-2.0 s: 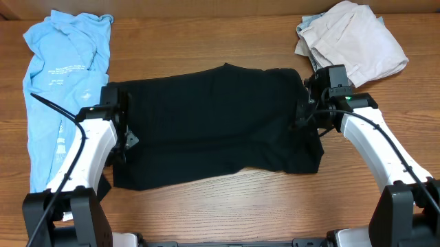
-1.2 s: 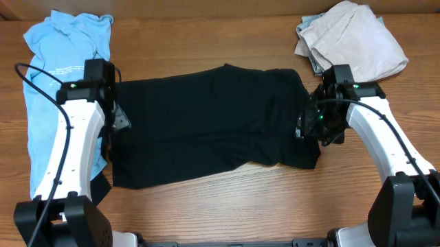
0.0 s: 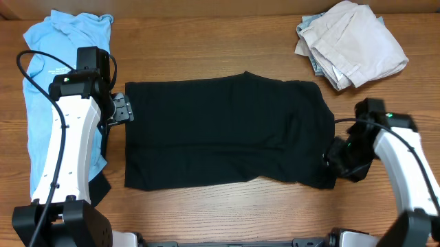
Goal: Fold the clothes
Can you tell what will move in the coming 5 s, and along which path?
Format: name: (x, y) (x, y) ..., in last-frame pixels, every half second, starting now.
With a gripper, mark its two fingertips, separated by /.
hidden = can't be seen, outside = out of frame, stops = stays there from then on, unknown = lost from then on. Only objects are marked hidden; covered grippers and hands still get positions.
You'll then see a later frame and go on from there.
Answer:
black t-shirt: (230, 132) (230, 132) (230, 132) (230, 132) (230, 132) (224, 132) (219, 132) (214, 136) (210, 139) stops
robot's left gripper: (97, 123)/(125, 117) (110, 67)/(143, 65) (121, 78)/(149, 77) (130, 87)/(145, 86) (133, 86)/(133, 86) (132, 74)/(132, 74) (135, 81)/(135, 81) (129, 83)/(130, 83) (129, 81)/(129, 81) stops
robot's right gripper: (322, 163)/(339, 174) (316, 68)/(341, 73) (288, 68)/(310, 68) (288, 69)/(306, 69) (288, 77)/(308, 76) (298, 81)/(312, 82) (300, 91)/(300, 91) (269, 151)/(269, 151) (275, 121)/(292, 123) (269, 128)/(285, 130) (257, 123)/(269, 123)

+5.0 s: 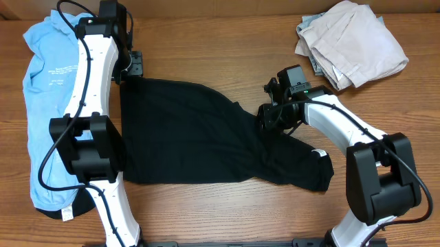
black t-shirt: (210, 139) (210, 139) (210, 139) (223, 94) (224, 85) (220, 89) (217, 93) (217, 93) (217, 93) (218, 90) (221, 83)
robot's left gripper: (129, 78)/(129, 78) (129, 78)/(129, 78) (129, 78)/(129, 78) (127, 69)/(127, 69) (129, 66)/(129, 66) (127, 63)/(127, 63) (127, 63)/(128, 63) (127, 62)/(128, 62) (128, 62)/(128, 61) (121, 50)/(121, 50) (108, 40)/(108, 40)
robot's right gripper: (257, 123)/(269, 123) (258, 126)/(265, 126) (262, 125)/(262, 125) (289, 63)/(289, 63) (295, 64)/(295, 64) (291, 66)/(302, 67) (266, 64)/(283, 63) (254, 72)/(268, 70) (260, 69)/(261, 69) (294, 39)/(294, 39) (314, 49)/(314, 49)

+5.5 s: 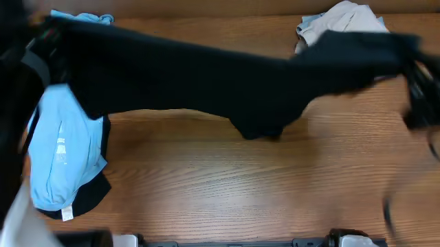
black t-shirt: (223, 77) (234, 167) (230, 127) (212, 112) (215, 119) (216, 131) stops
robot's left gripper: (48, 33)/(49, 33) outside (54, 31)/(54, 31) (110, 22)/(110, 22) (126, 55)/(126, 55) (114, 78)/(114, 78) (119, 96)/(120, 96) (109, 106)/(133, 104) (66, 61)/(105, 54) (61, 112)/(100, 100) (98, 145)/(118, 133)
robot's right gripper: (411, 59)/(411, 59) outside (410, 31)/(410, 31) (326, 20)/(326, 20) (306, 57)/(306, 57) (303, 86)/(303, 86) (298, 106)/(298, 106) (301, 116)/(312, 118) (322, 70)/(348, 75) (312, 128)/(340, 133) (279, 160)/(301, 164)

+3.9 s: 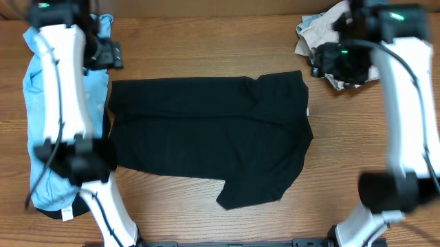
robot's left gripper: (83, 72)/(117, 67) (54, 94)/(95, 84) (90, 140)/(114, 127) (105, 159)/(116, 149) (113, 162)/(114, 161) (113, 161)/(113, 161) (113, 162)/(113, 162) (113, 162)/(113, 162) (113, 162)/(113, 162) (113, 167)/(113, 167) (100, 148)/(100, 147)
robot's right gripper: (314, 74)/(338, 79) (317, 114)/(345, 118) (281, 157)/(303, 161) (277, 166)/(296, 170) (277, 181)/(295, 185) (268, 193)/(283, 196) (257, 208)/(274, 209) (257, 200)/(274, 201) (258, 199)/(273, 200) (269, 202)/(269, 202) (283, 199)/(283, 199)

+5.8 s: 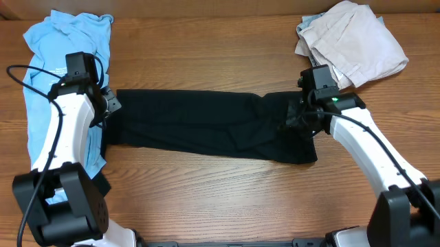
black t-shirt: (214, 124) (214, 124) (214, 124) (214, 124) (213, 124) (233, 127) (246, 129) (246, 129) (245, 129) (244, 130) (218, 131)
robot's left gripper: (98, 116)/(113, 108) (96, 111)/(128, 98) (96, 99)/(129, 88) (97, 99)/(130, 87) (97, 99)/(130, 88) (98, 100)/(130, 88) (126, 101)/(154, 97) (152, 117)/(173, 115) (151, 123)/(171, 121) (158, 119)/(158, 119) (123, 120)/(124, 120)
robot's right gripper: (286, 116)/(300, 119) (304, 123)/(331, 131) (295, 127)/(319, 136) (293, 126)/(313, 134) (286, 128)/(292, 131) (319, 136)/(319, 136) (319, 128)/(340, 142) (320, 128)/(342, 143) (320, 128)/(342, 143) (321, 129)/(341, 143) (318, 131)/(337, 143)

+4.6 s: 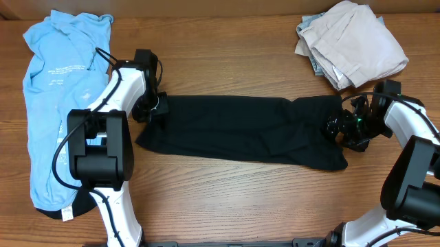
black t-shirt: (244, 130) (212, 131) (225, 131) (238, 132) stops
robot's left gripper: (158, 121)/(158, 121) (118, 116)/(118, 116) (160, 113)/(161, 113) (204, 112)/(204, 112) (205, 111)/(231, 113) (185, 103)/(210, 107) (218, 120)/(225, 123) (232, 141)/(243, 148) (236, 128)/(259, 141) (219, 74)/(255, 89) (192, 64)/(230, 76)
robot's right gripper: (321, 130)/(341, 143) (315, 131)/(334, 142) (313, 130)/(332, 142) (313, 130)/(332, 142) (313, 130)/(332, 142) (313, 130)/(332, 141) (313, 131)/(333, 142) (313, 131)/(332, 143) (294, 127)/(313, 135) (284, 130)/(304, 137) (298, 135)/(307, 138)

